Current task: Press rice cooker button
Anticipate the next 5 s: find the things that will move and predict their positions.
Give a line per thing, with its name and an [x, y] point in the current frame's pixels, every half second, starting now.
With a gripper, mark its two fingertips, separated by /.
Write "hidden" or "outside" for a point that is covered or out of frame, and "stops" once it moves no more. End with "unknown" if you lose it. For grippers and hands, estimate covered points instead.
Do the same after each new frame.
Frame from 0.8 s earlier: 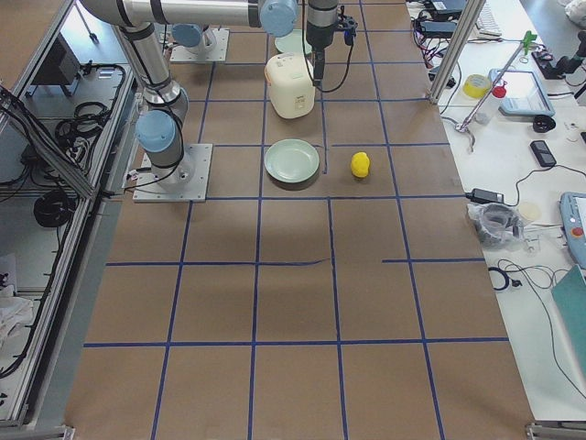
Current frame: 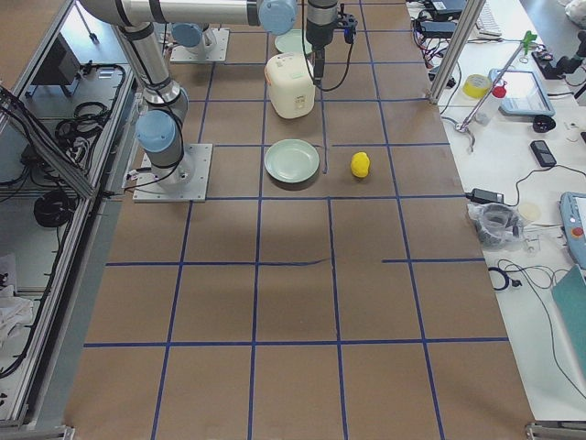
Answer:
robot gripper: [316, 85]/[319, 85] [314, 84]/[317, 84] [313, 82]/[316, 82] [310, 76]/[313, 76] [307, 70]/[310, 70] [305, 68]/[308, 68] [304, 71]/[307, 71] [303, 73]/[306, 73] [302, 74]/[304, 74] stops

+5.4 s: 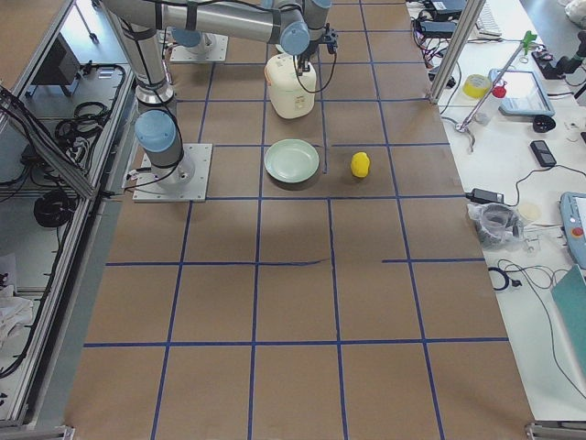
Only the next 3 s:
cream rice cooker lid: [289, 69] [286, 49] [284, 37] stops
robot gripper: [299, 76]/[301, 76] [302, 58]/[305, 58] [308, 50]/[310, 50] [315, 62]/[318, 62] [323, 75]/[326, 75] [329, 84]/[331, 84] [329, 84]/[331, 84]

